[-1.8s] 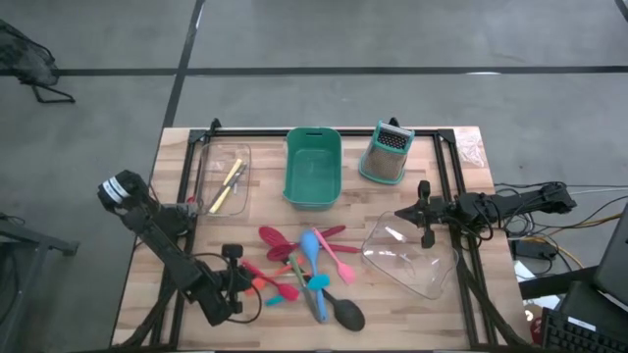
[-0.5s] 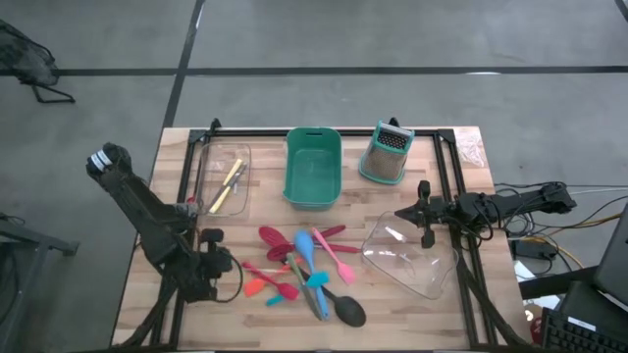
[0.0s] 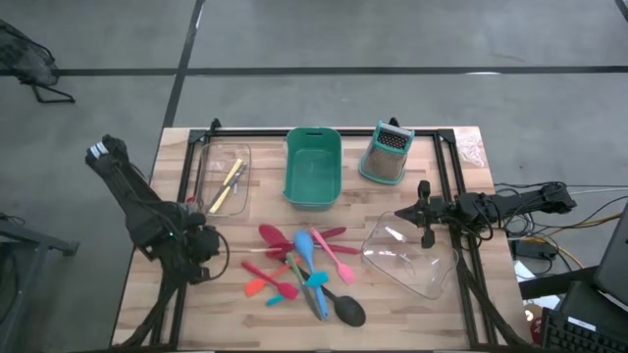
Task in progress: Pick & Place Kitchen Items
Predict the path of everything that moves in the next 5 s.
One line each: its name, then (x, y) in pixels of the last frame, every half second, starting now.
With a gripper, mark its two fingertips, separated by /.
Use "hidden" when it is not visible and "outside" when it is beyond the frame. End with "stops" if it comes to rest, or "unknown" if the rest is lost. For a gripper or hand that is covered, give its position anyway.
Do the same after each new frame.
red-handled knife: (246, 251) (245, 252) (242, 204) (240, 190) (234, 178) (232, 183) (239, 187) stops
robot's left gripper: (217, 253)/(217, 253) (213, 253)/(213, 253) (211, 217)/(211, 217) (217, 210)/(217, 211) (218, 196)/(218, 196) (217, 196)/(218, 197) (224, 194)/(229, 198) (272, 244)/(272, 255) (288, 264)/(285, 274) (295, 262)/(292, 271) (298, 261)/(292, 274)

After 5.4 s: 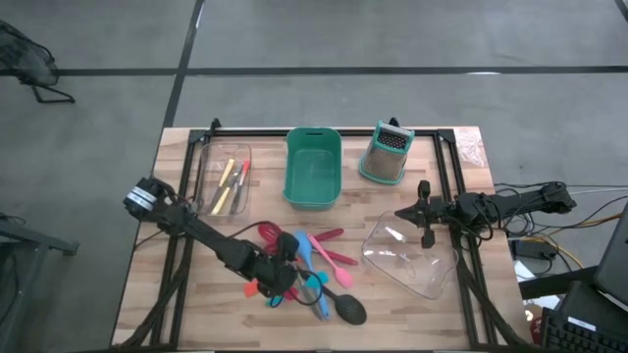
green-handled knife: (305, 287) (299, 279) (293, 271) (273, 255) (229, 202) (228, 197) (232, 193) stops
teal spatula: (299, 288) (303, 284) (306, 279) stops
blue spoon: (311, 271) (315, 266) (320, 262) stops
black spoon: (331, 295) (331, 286) (332, 277) stops
robot's left gripper: (298, 259)/(292, 271) (296, 263)/(293, 270) (292, 265)/(291, 267) (273, 251)/(273, 253) (225, 201)/(227, 203) (214, 192)/(217, 194) (218, 192)/(220, 193) (245, 202)/(246, 203) (265, 221)/(266, 223) (267, 241)/(268, 243) (257, 260)/(257, 260)

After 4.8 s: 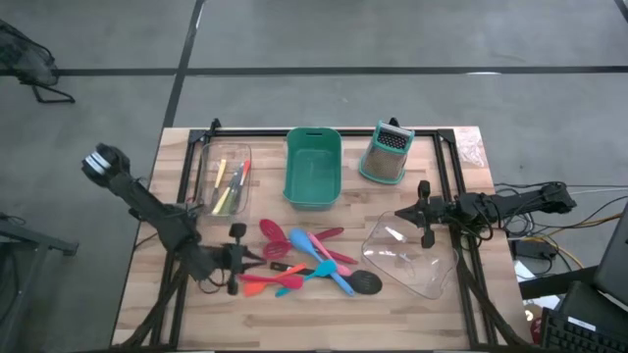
robot's left gripper: (265, 261)/(265, 263) (244, 251)/(243, 252) (233, 250)/(232, 251) (229, 248)/(229, 249) (226, 256)/(225, 257) (236, 237)/(236, 237) stops
robot's right gripper: (394, 213)/(394, 213) (394, 213)/(394, 213) (394, 213)/(394, 213) (394, 213)/(394, 213) (394, 213)/(394, 213) (394, 213)/(394, 213) (394, 213)/(394, 213) (394, 213)/(394, 213) (402, 203)/(402, 203) (404, 209)/(404, 209) (396, 206)/(396, 206)

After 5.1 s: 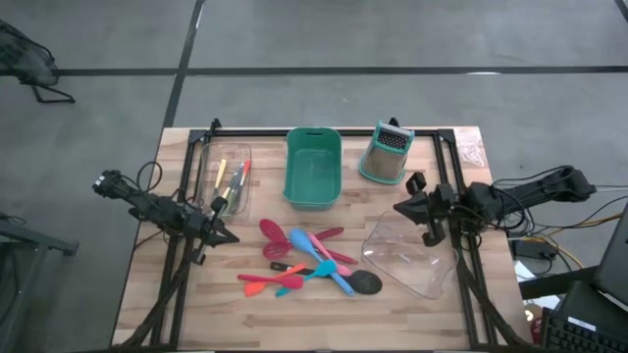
small red spatula: (272, 280) (272, 280) (272, 280) (272, 280) (272, 280) (272, 280) (272, 280) (271, 280) (270, 280) (270, 274) (284, 263)
robot's right gripper: (392, 206)/(392, 206) (355, 214)/(355, 211) (330, 229)/(331, 216) (311, 262)/(310, 249) (307, 284)/(305, 273) (297, 290)/(295, 277) (293, 293)/(291, 279) (292, 288)/(292, 278) (292, 281)/(292, 281) (289, 276)/(289, 276) (308, 264)/(308, 264)

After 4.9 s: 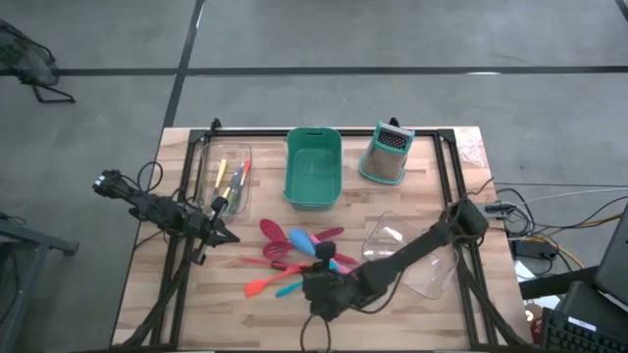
small red spatula: (277, 265) (315, 257) (362, 263) (386, 259) (392, 259) stops
robot's right gripper: (301, 268)/(301, 267) (342, 267)/(343, 266) (394, 277)/(394, 277) (410, 276)/(411, 276) (417, 272)/(418, 269) (402, 275)/(407, 267) (360, 277)/(364, 267) (318, 291)/(318, 280) (311, 288)/(310, 275) (309, 285)/(308, 274) (311, 283)/(310, 271)

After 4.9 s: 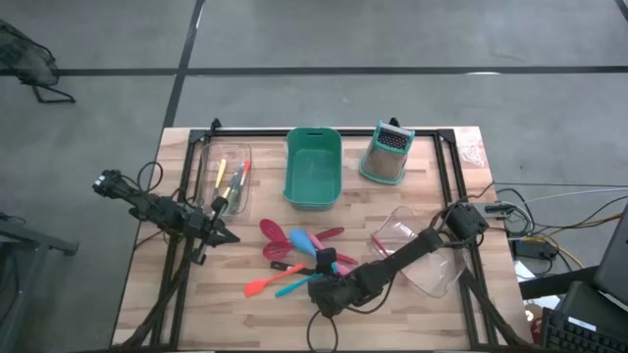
teal spatula: (307, 278) (307, 278) (305, 277) (302, 277) (302, 277) (310, 274) (322, 271) (334, 271) (345, 270) (353, 270) (353, 259)
robot's right gripper: (310, 283)/(309, 271) (310, 280)/(309, 272) (310, 276)/(310, 275) (308, 277)/(308, 276) (309, 275)/(309, 274) (319, 274)/(319, 273) (337, 270)/(337, 269) (351, 268)/(352, 267) (359, 275)/(359, 274) (361, 277)/(361, 276) (359, 264)/(360, 263)

